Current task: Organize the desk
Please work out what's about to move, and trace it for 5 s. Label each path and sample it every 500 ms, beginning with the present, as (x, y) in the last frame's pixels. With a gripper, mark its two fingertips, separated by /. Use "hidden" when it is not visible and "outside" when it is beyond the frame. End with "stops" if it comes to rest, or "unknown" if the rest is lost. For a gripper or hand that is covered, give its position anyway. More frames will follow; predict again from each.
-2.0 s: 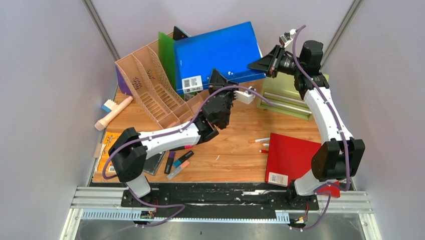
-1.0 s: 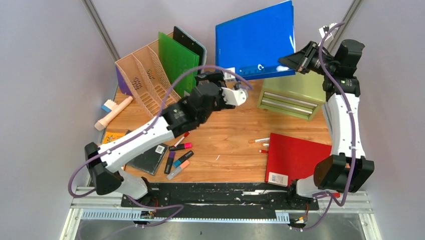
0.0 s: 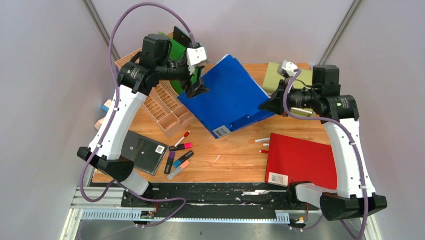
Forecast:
blue folder: (229, 97) (221, 103) (218, 101) (211, 87) (207, 82) (207, 83) (198, 69) (186, 48) (179, 43) (182, 35) (181, 38)
robot's left gripper: (205, 68)/(210, 90) (210, 93)/(209, 107) (210, 100)/(210, 100) (192, 81)/(192, 81) (191, 81)/(191, 81) (193, 83)/(193, 83) (177, 64)/(182, 73) (142, 62)/(157, 64) (133, 62)/(151, 66) (133, 65)/(152, 68) (135, 67)/(153, 71)
robot's right gripper: (259, 106)/(259, 105) (254, 110)/(254, 110) (253, 108)/(254, 105) (252, 98)/(260, 84) (240, 92)/(244, 81) (231, 85)/(231, 80) (226, 68)/(226, 67) (208, 49)/(208, 48) (194, 47)/(195, 46) (197, 36)/(199, 35) (194, 40)/(196, 40)

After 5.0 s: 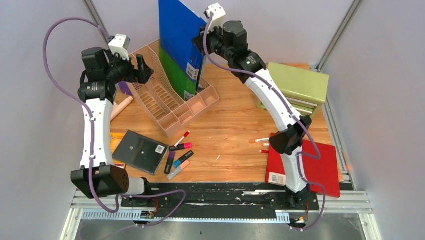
blue folder: (181, 37) (174, 50) (173, 60) (175, 64) stops
red folder: (303, 164) (303, 164) (303, 164) (303, 164) (303, 164) (303, 164) (303, 164) (303, 164) (303, 164) (298, 163) (289, 159)
red-capped white marker: (272, 152) (272, 152) (272, 152) (272, 152) (272, 152) (272, 152) (272, 152) (272, 152) (272, 152) (267, 152) (260, 150)
robot's left gripper: (135, 67)/(153, 71) (136, 68)/(154, 72) (138, 70)/(156, 75) (139, 71)/(156, 76) (164, 86)/(178, 96) (177, 102)/(189, 116) (208, 121)/(213, 139) (222, 133)/(224, 151) (223, 131)/(225, 148) stops
robot's right gripper: (195, 39)/(196, 38) (187, 51)/(188, 51) (184, 62)/(185, 61) (175, 70)/(191, 60) (203, 76)/(216, 58) (235, 127)/(243, 110) (278, 142)/(294, 129) (314, 164)/(335, 162) (315, 178)/(335, 178) (321, 182)/(340, 184) (315, 181)/(333, 183)

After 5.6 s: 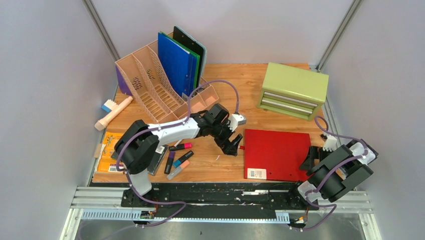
red folder: (278, 155) (270, 153) (268, 153) (268, 153) (265, 151) (266, 147) (264, 146) (265, 143) (266, 141) (264, 136) (262, 123)
red-capped white marker: (251, 149) hidden hidden hidden hidden (237, 147) stops
robot's left gripper: (229, 143)/(237, 155) (232, 152)/(241, 159) (232, 154)/(242, 160) (233, 153)/(242, 156) (232, 150)/(240, 151) (237, 145)/(241, 145) (236, 143)/(240, 143) (239, 139)/(242, 139) (242, 136)/(242, 136) (238, 132)/(238, 132) (236, 122)/(236, 122)
robot's right gripper: (299, 167)/(313, 168) (290, 156)/(302, 157) (291, 153)/(302, 155) (289, 153)/(300, 156) (288, 153)/(297, 155) (287, 152)/(297, 155) (287, 152)/(296, 154) (287, 152)/(296, 154) (287, 152)/(296, 154) (290, 147)/(302, 147) (290, 131)/(303, 127)

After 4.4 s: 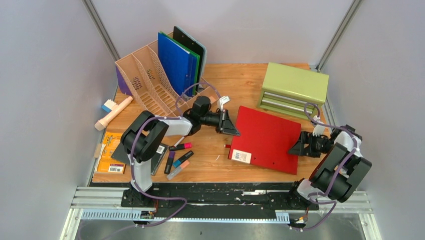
red folder: (265, 140) (263, 126) (259, 113) (250, 103) (245, 99) (246, 101) (245, 105) (230, 117) (224, 122) (223, 122) (204, 134)
robot's left gripper: (239, 134)/(239, 134) (237, 127)/(237, 127) (225, 108)/(225, 108) (211, 97)/(211, 97) (209, 101)/(209, 101) (208, 103)/(208, 103) (194, 90)/(203, 102) (190, 78)/(197, 99) (213, 100)/(213, 119) (219, 113)/(218, 120) (196, 80)/(196, 80)
robot's right gripper: (288, 151)/(299, 152) (293, 134)/(307, 131) (292, 113)/(306, 110) (278, 111)/(287, 106) (275, 109)/(281, 104) (263, 112)/(263, 111) (263, 114)/(264, 114) (247, 127)/(247, 126) (243, 129)/(243, 128) (244, 130)/(245, 124) (254, 109)/(263, 98)

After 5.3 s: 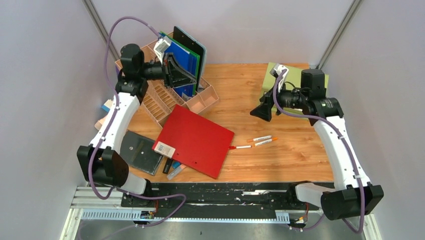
red folder: (194, 141) (205, 152) (209, 154) (209, 154) (209, 154) (208, 152) (211, 145) (220, 133) (224, 127) stops
robot's left gripper: (196, 79)/(196, 81) (181, 100)/(188, 116) (192, 142)/(191, 162) (197, 155)/(193, 174) (198, 159)/(193, 178) (196, 155)/(192, 174) (198, 148)/(194, 168) (207, 113)/(207, 137) (187, 81)/(195, 104) (199, 95)/(201, 115) (203, 108)/(202, 120)
robot's right gripper: (250, 112)/(259, 100) (231, 126)/(237, 115) (217, 129)/(222, 121) (214, 137)/(218, 132) (212, 138)/(215, 134) (213, 139)/(214, 137) (214, 132)/(214, 132) (225, 120)/(225, 120) (228, 114)/(228, 113) (223, 119)/(223, 118) (224, 117)/(224, 116)

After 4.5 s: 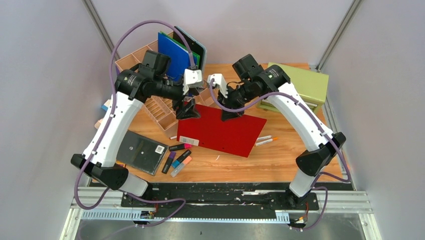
red folder: (221, 130) (222, 128) (222, 126) (222, 125) (222, 127) (222, 127) (218, 120) (213, 99) (214, 89) (214, 92) (218, 94)
robot's left gripper: (199, 95)/(201, 116) (203, 108)/(202, 120) (204, 111)/(204, 118) (201, 101)/(202, 114) (198, 98)/(199, 114) (202, 110)/(202, 110) (198, 107)/(198, 107) (181, 85)/(181, 85) (182, 82)/(182, 82) (182, 86)/(182, 86) (181, 86)/(184, 97)
robot's right gripper: (223, 119)/(223, 118) (224, 117)/(224, 116) (225, 116)/(225, 115) (224, 115)/(224, 114) (224, 117)/(225, 116) (225, 116)/(226, 115) (223, 116)/(229, 102) (253, 80)/(266, 71) (250, 95)/(257, 81) (245, 99)/(246, 90) (244, 103)/(244, 102)

